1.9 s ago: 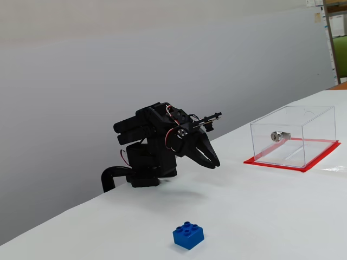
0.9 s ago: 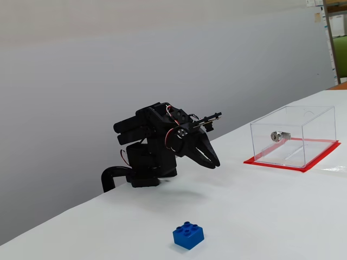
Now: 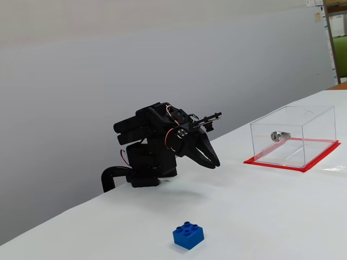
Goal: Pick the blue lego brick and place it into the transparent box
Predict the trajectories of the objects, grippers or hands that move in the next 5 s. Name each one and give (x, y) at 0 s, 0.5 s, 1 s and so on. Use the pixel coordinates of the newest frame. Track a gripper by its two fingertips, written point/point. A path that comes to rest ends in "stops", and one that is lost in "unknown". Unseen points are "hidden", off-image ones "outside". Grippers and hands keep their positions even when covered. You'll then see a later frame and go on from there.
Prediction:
black robot gripper: (214, 167)/(219, 165) (214, 167)/(219, 165) (214, 167)/(219, 165) (214, 167)/(219, 165) (214, 167)/(219, 165) (214, 167)/(219, 165) (217, 165)/(222, 163) (218, 156)/(222, 153) (219, 145)/(224, 143) (221, 138)/(227, 136) (216, 147)/(224, 145)

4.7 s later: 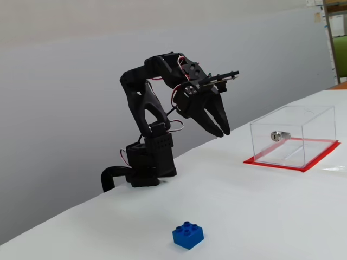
blue lego brick: (188, 236) (188, 236) (188, 236) (188, 236) (188, 236) (188, 236) (187, 236) (188, 236) (199, 210) (222, 144) (248, 86)
black robot gripper: (222, 136)/(228, 134) (212, 155)/(221, 152) (184, 185)/(200, 179) (161, 216)/(187, 211) (158, 222)/(189, 219) (167, 229)/(196, 227) (172, 233)/(201, 234) (176, 235)/(203, 238) (188, 211)/(212, 211) (212, 151)/(235, 142) (239, 96)/(259, 81)

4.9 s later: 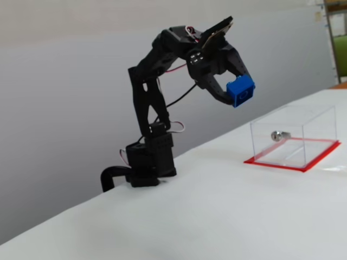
blue lego brick: (241, 91) (275, 64) (285, 56) (283, 77) (287, 98) (288, 109) (286, 123) (284, 137) (282, 147) stops
black robot gripper: (232, 102)/(253, 87) (271, 73)/(281, 58) (287, 60)/(288, 57) (287, 81)/(287, 79) (292, 101)/(290, 98) (293, 101)/(291, 98) (291, 93)/(289, 91) (289, 86)/(288, 84) (282, 80)/(282, 78) (257, 81)/(259, 79) (234, 101)/(237, 99)

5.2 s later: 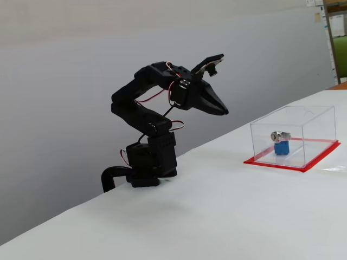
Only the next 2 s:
black robot gripper: (224, 114)/(228, 113) (223, 150)/(226, 148) (222, 157)/(225, 155) (216, 166)/(220, 165) (215, 167)/(219, 165)

